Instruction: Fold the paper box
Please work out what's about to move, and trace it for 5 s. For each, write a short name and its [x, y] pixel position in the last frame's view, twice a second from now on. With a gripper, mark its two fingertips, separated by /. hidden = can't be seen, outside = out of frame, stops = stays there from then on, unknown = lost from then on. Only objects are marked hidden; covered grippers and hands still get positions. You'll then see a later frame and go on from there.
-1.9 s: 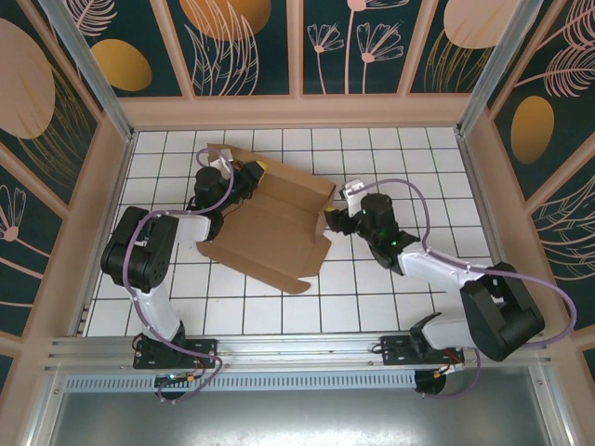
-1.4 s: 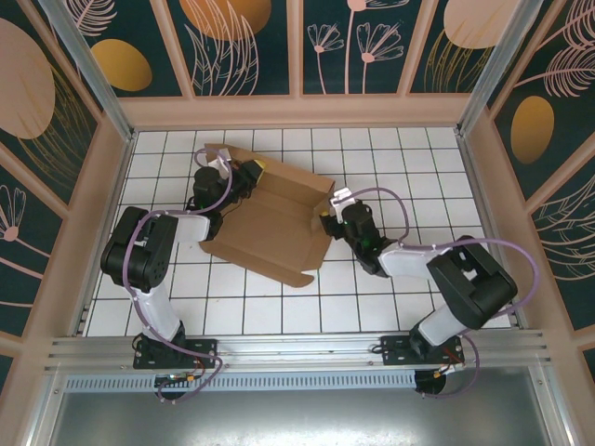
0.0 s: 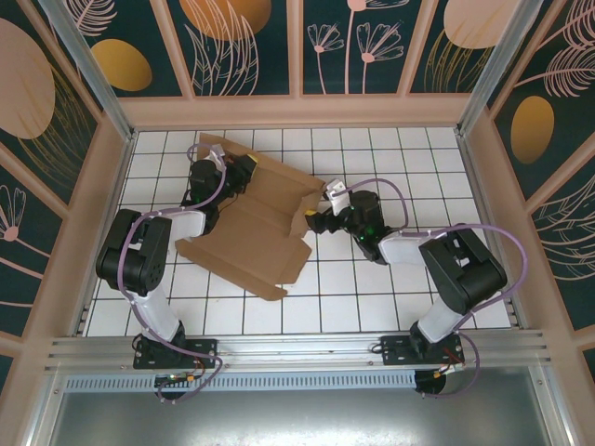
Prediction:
brown cardboard box: [251, 216] [256, 216] [261, 216] [271, 216] [276, 215] [280, 214] [282, 215] stops
robot's left gripper: [257, 160]/[257, 160] [264, 163]/[264, 163] [263, 164]/[263, 164] [260, 166]/[260, 165] [264, 173]/[264, 173] [263, 170]/[264, 170] [264, 171]/[264, 171] [268, 173]/[268, 173] [269, 172]/[269, 172] [269, 172]/[269, 172] [267, 181]/[272, 171]
robot's right gripper: [308, 210]/[330, 194] [312, 217]/[332, 200] [308, 214]/[329, 203] [325, 193]/[334, 190] [332, 184]/[336, 183] [331, 173]/[334, 173] [331, 172]/[333, 172] [327, 187]/[352, 183] [345, 178]/[364, 174] [334, 186]/[348, 182] [341, 184]/[342, 183]

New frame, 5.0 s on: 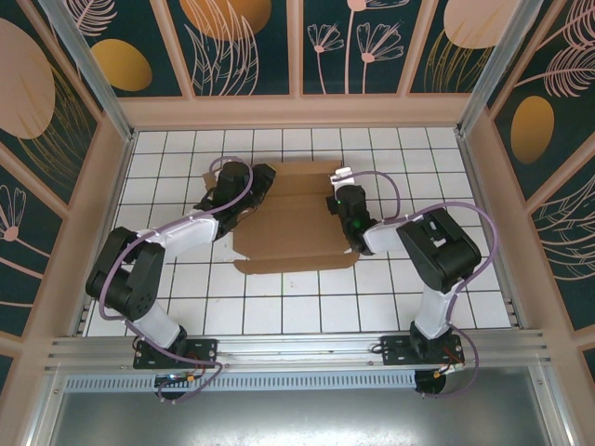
brown cardboard box: [285, 216] [295, 219] stops
robot's left gripper: [268, 180]/[272, 171] [232, 173]/[247, 166] [240, 180]/[256, 173] [254, 181]/[261, 177] [238, 185]/[245, 179] [235, 205]/[240, 202] [229, 201]/[240, 194] [228, 204]/[238, 198] [240, 203]/[248, 196] [253, 204]/[258, 199] [251, 203]/[258, 198]
robot's right gripper: [341, 184]/[342, 183] [351, 189]/[353, 189] stops

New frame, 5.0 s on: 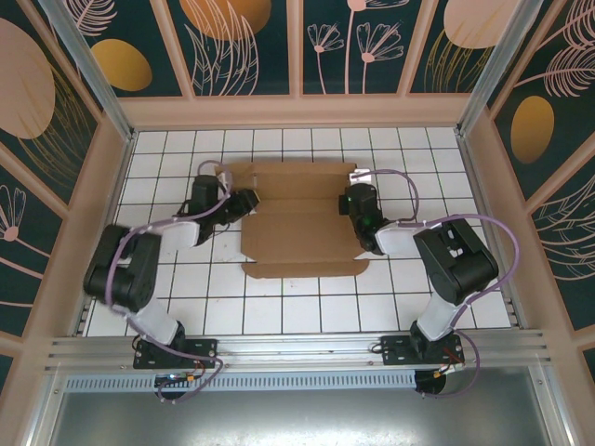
robot's left gripper: [250, 203]/[257, 198] [185, 186]/[190, 182] [207, 183]/[214, 180] [232, 191]/[238, 189] [248, 194]/[252, 193] [268, 198]/[273, 198] [264, 203]/[271, 203] [257, 212]/[266, 211] [205, 181]/[211, 179] [233, 206]/[244, 204] [237, 192]/[250, 191]

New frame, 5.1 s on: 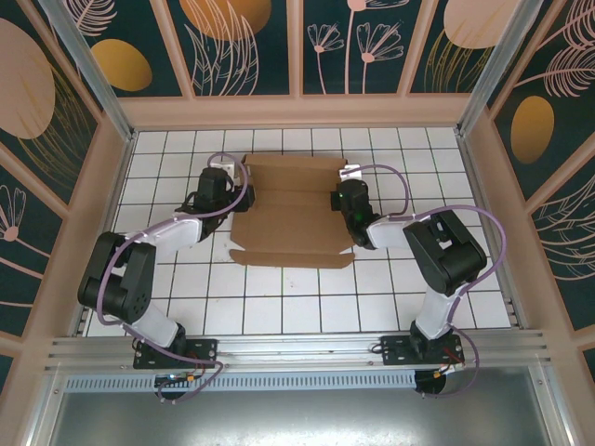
robot's left gripper: [235, 190]/[249, 190] [233, 184]/[247, 185] [225, 186]/[240, 188] [229, 175]/[245, 178] [242, 173]/[258, 179] [244, 169]/[253, 172] [240, 172]/[245, 174] [239, 170]/[242, 170] [234, 178]/[250, 179] [236, 186]/[254, 187] [226, 156]/[245, 156]
robot's right gripper: [344, 185]/[345, 185] [344, 185]/[345, 185] [344, 185]/[345, 185] [343, 186]/[345, 186] [343, 186]/[344, 186] [342, 187]/[343, 187] [338, 187]/[340, 187] [338, 187]/[339, 186] [340, 185]/[342, 185] [336, 204]/[357, 200] [343, 178]/[368, 175]

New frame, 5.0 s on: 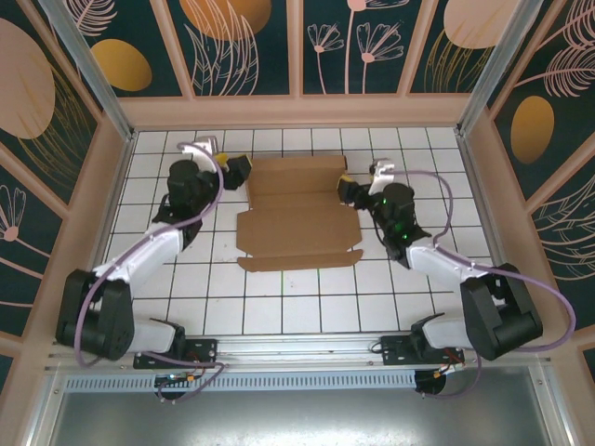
brown cardboard box: [298, 214] [298, 214] [298, 213] [299, 212] [299, 208] [300, 198] [318, 184] [326, 187] [326, 187] [334, 178] [358, 163]
robot's left gripper: [226, 155]/[245, 155] [234, 166]/[248, 161] [238, 167]/[249, 162] [214, 152]/[230, 144] [212, 156]/[226, 147] [208, 152]/[222, 143] stops
robot's right gripper: [344, 177]/[368, 174] [338, 164]/[356, 165] [342, 165]/[361, 165] [302, 185]/[315, 166] [295, 169]/[301, 155] [296, 152]/[297, 150] [333, 150]/[335, 149] [333, 154]/[346, 151] [344, 160]/[366, 148] [374, 146]/[382, 143] [370, 207]/[382, 209]

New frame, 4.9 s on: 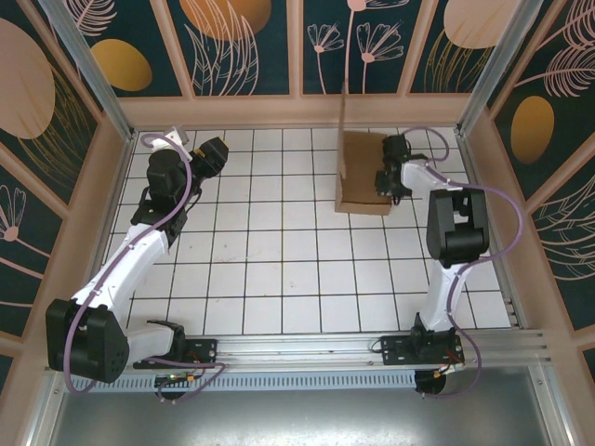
brown cardboard box: [363, 163] [334, 166] [328, 167] [319, 172] [311, 176] [306, 177] [309, 170] stops
robot's left gripper: [205, 148]/[220, 140] [205, 149]/[220, 140] [210, 158]/[225, 149] [207, 159]/[224, 149] [205, 161]/[221, 152] [211, 168]/[225, 160] [208, 174]/[224, 165] [217, 156]/[234, 155] [227, 139]/[240, 148] [239, 132]/[248, 142] [251, 135]/[255, 140]
robot's right gripper: [385, 190]/[392, 191] [343, 196]/[360, 201] [365, 166]/[383, 163] [367, 175]/[372, 174] [353, 192]/[368, 193] [352, 198]/[362, 197] [348, 202]/[360, 202] [358, 163]/[375, 158] [373, 161]/[389, 149] [367, 147]/[380, 135] [356, 148]/[363, 141]

